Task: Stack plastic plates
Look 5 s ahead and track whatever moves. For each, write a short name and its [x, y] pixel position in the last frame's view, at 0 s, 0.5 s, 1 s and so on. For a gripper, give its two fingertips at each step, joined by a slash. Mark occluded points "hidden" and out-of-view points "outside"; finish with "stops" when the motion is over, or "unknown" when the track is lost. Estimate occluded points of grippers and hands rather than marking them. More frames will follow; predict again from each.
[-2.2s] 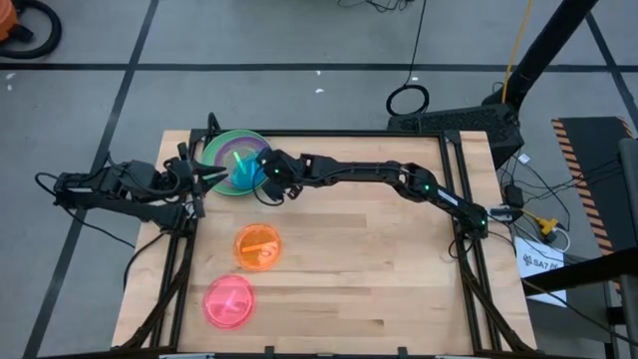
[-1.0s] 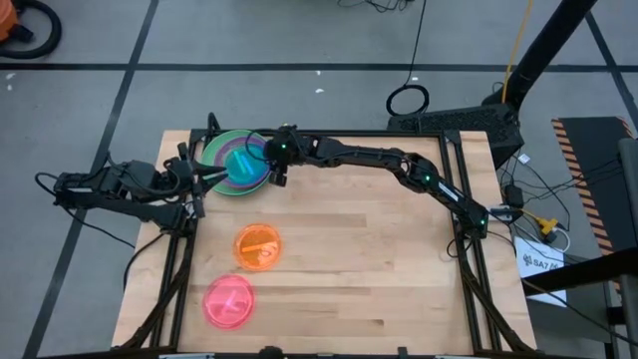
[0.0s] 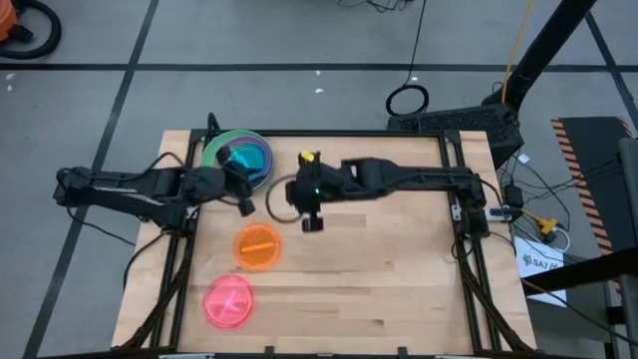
robot's left gripper: [263, 170]/[265, 176] [259, 167]/[261, 172] [251, 164]/[253, 168] [240, 159]/[243, 163] [234, 157]/[237, 160] [255, 187]/[257, 191] [271, 219]/[270, 224] [269, 222]/[267, 231] [270, 221]/[267, 236] [269, 224]/[266, 233] [267, 226]/[266, 232]
robot's right gripper: [289, 196]/[289, 187] [302, 213]/[302, 207] [334, 198]/[335, 193] [344, 192]/[345, 186] stops

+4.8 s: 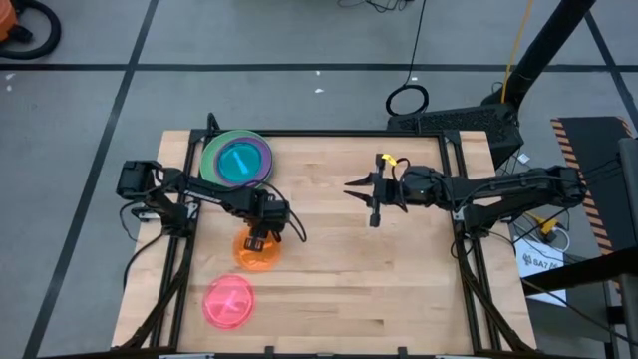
translucent orange plate: [257, 246] [257, 246] [258, 248] [259, 248] [260, 249] [263, 228] [253, 184] [238, 155] stops
robot's left gripper: [268, 226]/[266, 232] [267, 226]/[266, 231] [266, 227]/[265, 230] [266, 228]/[266, 229] [265, 227]/[265, 228] [261, 211]/[261, 211] [252, 162]/[252, 162] [220, 133]/[220, 133] [222, 139]/[222, 139] stops

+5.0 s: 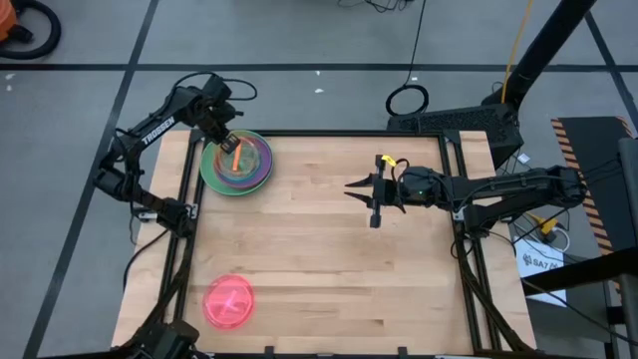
robot's left gripper: [223, 139]/[223, 140] [223, 140]/[224, 141] [222, 138]/[226, 142] [236, 151]/[240, 156] [253, 194]/[254, 200] [249, 240]/[249, 248] [232, 272]/[232, 280] stops

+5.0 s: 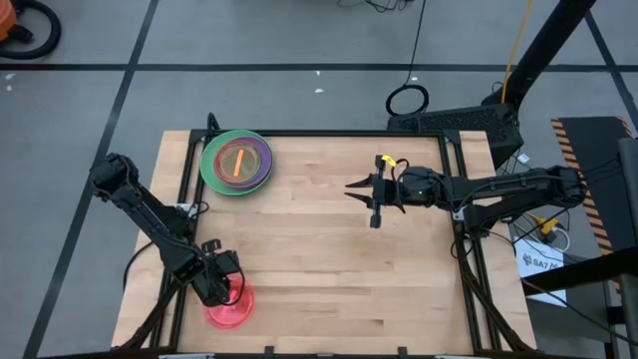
translucent pink plate: [228, 301] [228, 301] [228, 303] [228, 303] [229, 304] [229, 304] [230, 305] [232, 305] [232, 303] [240, 296] [247, 283]
robot's left gripper: [229, 270]/[230, 282] [229, 270]/[231, 282] [229, 274]/[230, 286] [229, 276]/[229, 287] [228, 278]/[229, 283] [228, 279]/[228, 282] [228, 279]/[228, 282] [229, 279]/[229, 281] [231, 277]/[231, 280] [239, 270]/[239, 272] [244, 260]/[244, 262]

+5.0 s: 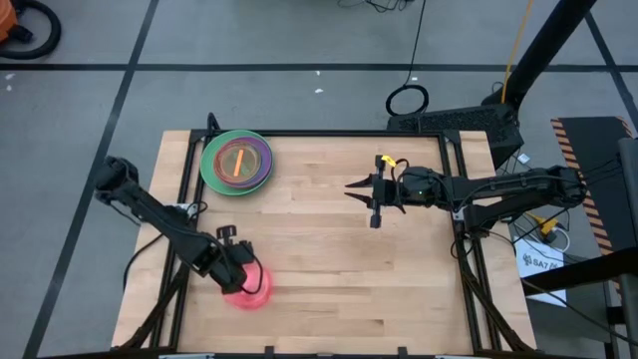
translucent pink plate: [247, 283] [250, 275] [250, 275] [250, 274] [250, 275] [250, 274] [251, 275] [251, 275] [254, 275] [253, 271] [260, 237]
robot's left gripper: [244, 260]/[244, 262] [244, 244]/[244, 247] [249, 248]/[249, 251] [252, 257]/[252, 259] [251, 256]/[252, 258] [248, 243]/[250, 254] [251, 246]/[253, 257] [252, 249]/[253, 257] [253, 253]/[253, 253] [250, 249]/[250, 249] [250, 220]/[250, 220]

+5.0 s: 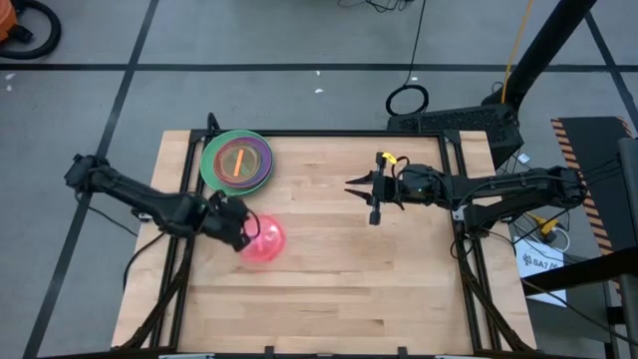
translucent pink plate: [260, 237] [256, 195] [239, 165] stops
robot's left gripper: [250, 220]/[250, 220] [240, 180]/[240, 180] [227, 150]/[227, 150] [220, 148]/[220, 148] [222, 147]/[223, 148] [222, 148]/[223, 148] [225, 152]/[226, 153] [240, 166]/[241, 167] [248, 169]/[249, 170] [245, 168]/[246, 169] [242, 168]/[243, 169]

